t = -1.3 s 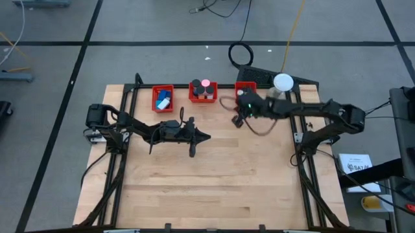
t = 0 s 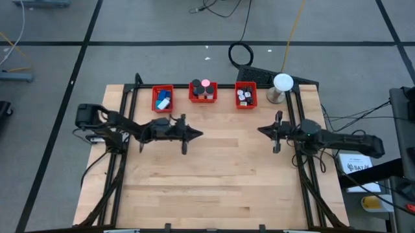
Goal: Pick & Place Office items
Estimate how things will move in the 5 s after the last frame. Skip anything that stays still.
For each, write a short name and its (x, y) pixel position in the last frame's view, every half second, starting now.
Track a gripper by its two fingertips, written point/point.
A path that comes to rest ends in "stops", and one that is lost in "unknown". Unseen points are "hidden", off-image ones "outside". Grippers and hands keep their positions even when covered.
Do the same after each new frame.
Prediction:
robot's left gripper: (205, 134)/(205, 134) (180, 125)/(180, 126) (176, 124)/(176, 124) (175, 121)/(175, 121) (170, 120)/(170, 120) (164, 118)/(164, 119) (160, 117)/(161, 117) (158, 112)/(159, 113) stops
robot's right gripper: (257, 130)/(257, 130) (260, 130)/(260, 130) (260, 129)/(260, 129) (261, 129)/(261, 129) (260, 129)/(260, 129) (262, 130)/(262, 130) (261, 125)/(261, 125) (262, 119)/(262, 119) stops

